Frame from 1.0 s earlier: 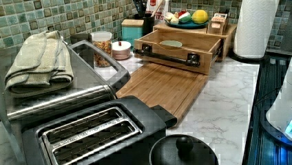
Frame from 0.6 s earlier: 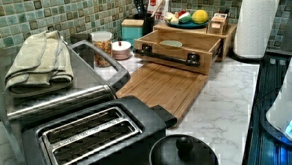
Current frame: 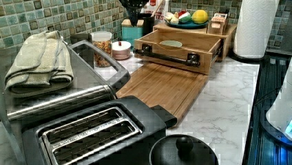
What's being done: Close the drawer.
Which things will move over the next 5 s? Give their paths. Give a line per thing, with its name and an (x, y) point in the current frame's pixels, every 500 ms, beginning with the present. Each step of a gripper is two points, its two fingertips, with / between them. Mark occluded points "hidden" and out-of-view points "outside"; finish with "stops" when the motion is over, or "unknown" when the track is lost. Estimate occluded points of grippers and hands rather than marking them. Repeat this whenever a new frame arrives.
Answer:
wooden drawer with black handle: (178, 51) (178, 51) (178, 51) (178, 51) (178, 51) (178, 51) (178, 51) (179, 50) (183, 46) (187, 43) (189, 42)
black robot gripper: (135, 26)/(133, 25) (151, 48)/(148, 47) (157, 62)/(155, 61) (150, 63)/(148, 62) (143, 64)/(141, 63) (150, 73)/(148, 72) (157, 72)/(155, 71) (166, 71)/(164, 70) (172, 66)/(170, 65) (176, 58)/(173, 57) (178, 55)/(176, 54)

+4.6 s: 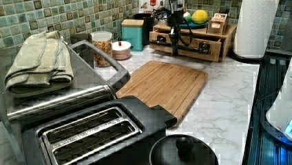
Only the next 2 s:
black robot gripper: (177, 56)/(174, 55) (178, 54)/(176, 54) (180, 53)/(178, 52) stops

